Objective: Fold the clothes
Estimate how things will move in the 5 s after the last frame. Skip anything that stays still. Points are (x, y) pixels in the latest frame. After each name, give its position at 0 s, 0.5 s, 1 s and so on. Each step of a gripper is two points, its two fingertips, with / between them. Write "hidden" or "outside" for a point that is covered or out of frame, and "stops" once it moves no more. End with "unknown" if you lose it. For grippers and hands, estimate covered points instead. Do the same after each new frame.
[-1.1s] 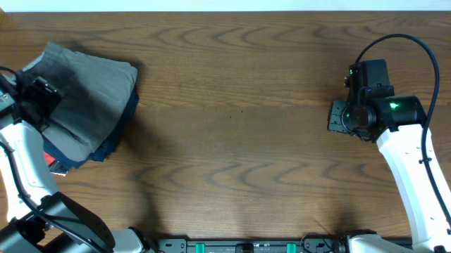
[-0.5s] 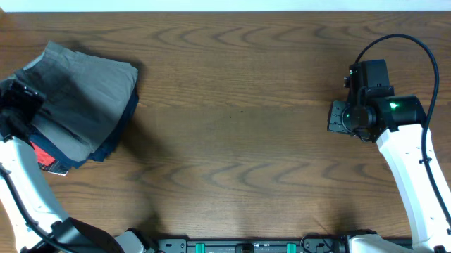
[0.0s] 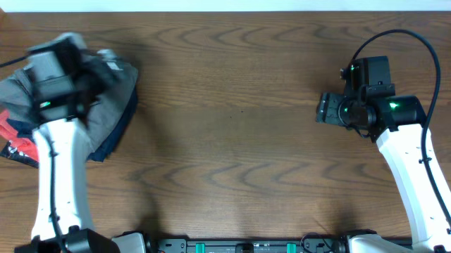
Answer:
robot's left gripper: (103, 76)/(133, 60) (146, 142)/(179, 134) (117, 131)/(160, 131) (102, 152)/(148, 152) stops
robot's right gripper: (317, 107)/(345, 112) (306, 132)/(341, 138) (321, 110)/(361, 116) (351, 125)/(397, 134) (350, 144)/(395, 153) (351, 148)/(396, 157) (358, 155)/(402, 166) (345, 138)/(387, 140) (329, 141)/(369, 139) stops

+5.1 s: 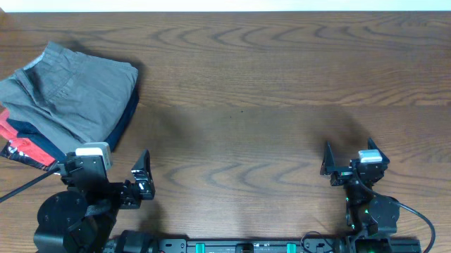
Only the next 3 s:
robot's left gripper: (102, 152)/(148, 152) (100, 171)/(144, 166) (117, 154)/(154, 150) (119, 142)/(156, 140) stops

